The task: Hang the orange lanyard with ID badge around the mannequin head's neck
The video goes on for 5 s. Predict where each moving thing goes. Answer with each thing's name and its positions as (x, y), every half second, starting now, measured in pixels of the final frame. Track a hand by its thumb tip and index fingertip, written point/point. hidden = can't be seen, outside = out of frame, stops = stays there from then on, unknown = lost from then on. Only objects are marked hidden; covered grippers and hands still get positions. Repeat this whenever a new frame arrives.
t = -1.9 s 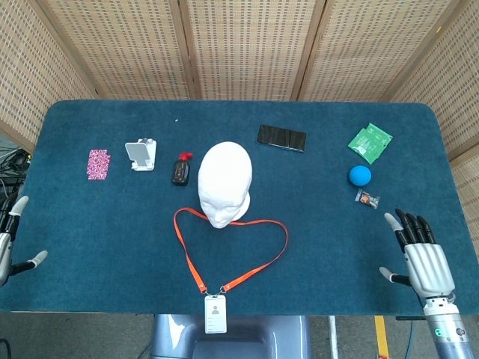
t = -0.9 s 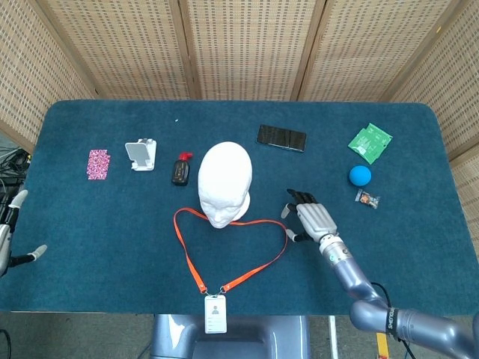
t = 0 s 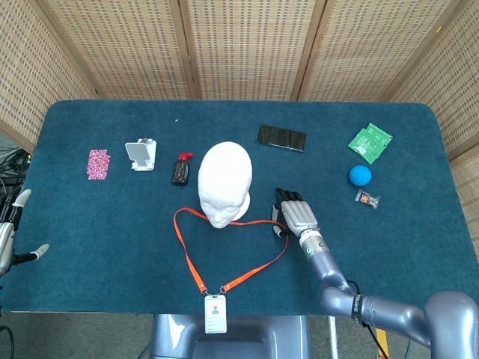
left robot hand: (48, 245)/(30, 191) (48, 245)/(31, 191) (49, 245)/(31, 190) (79, 230)/(71, 186) (133, 207)/(140, 187) (165, 207)/(172, 194) (184, 213)/(190, 203) (190, 215)/(194, 208) (189, 213)/(192, 210) (188, 214)/(189, 211) (180, 221)/(183, 218)
right robot hand: (275, 227)/(274, 221) (273, 227)/(273, 222) (273, 228)/(275, 224) (274, 229)/(276, 226) (275, 229)/(277, 225) (274, 229)/(276, 226) (273, 228)/(274, 225) (272, 228)/(273, 225) (271, 229)/(273, 226) (269, 231)/(271, 227) (269, 243)/(271, 240)

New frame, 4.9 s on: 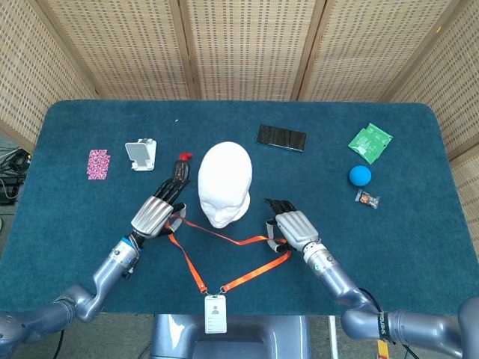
orange lanyard with ID badge: (225, 276) (222, 280) (222, 279) (222, 277) (220, 270) (221, 230) (226, 207) (227, 193) (230, 185) (241, 189) (257, 202)
left robot hand: (180, 220)/(183, 217) (180, 227)/(183, 224) (179, 223)/(182, 220) (178, 220)/(181, 217) (182, 205)/(184, 201) (180, 176)/(181, 173) (182, 158)/(184, 154) (182, 145)/(184, 141) (187, 139)/(188, 135) (194, 141)/(197, 109) (191, 149)/(189, 102)
right robot hand: (269, 241)/(271, 238) (268, 253)/(269, 249) (268, 254)/(270, 251) (266, 254)/(268, 251) (266, 236)/(267, 232) (278, 198)/(280, 194) (278, 173)/(281, 169) (279, 148)/(282, 144) (288, 134)/(290, 131) (288, 141)/(290, 118) (296, 148)/(301, 98)

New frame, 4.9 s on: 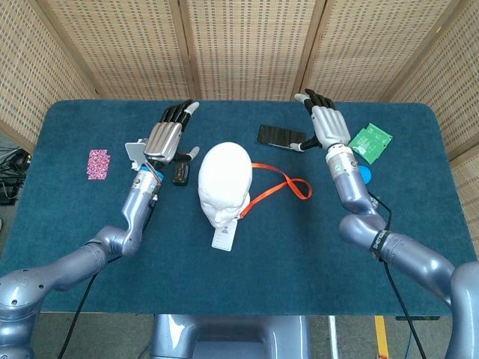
orange lanyard with ID badge: (257, 202) (257, 202) (257, 202) (257, 202) (257, 202) (257, 202) (257, 202) (257, 202) (257, 206) (256, 217) (256, 230)
left robot hand: (198, 148)/(198, 103) (162, 154)/(155, 97) (100, 194)/(88, 138) (69, 220)/(50, 165) (68, 220)/(49, 166) (69, 220)/(50, 165) (69, 220)/(50, 165) (71, 219)/(51, 165) (72, 219)/(53, 165) stops
right robot hand: (291, 145)/(296, 96) (317, 158)/(323, 105) (337, 188)/(335, 148) (311, 228)/(295, 201) (279, 246)/(257, 224) (262, 252)/(241, 232) (250, 259)/(229, 240) (246, 266)/(225, 247) (251, 270)/(229, 251) (255, 283)/(232, 266) (270, 294)/(246, 280)

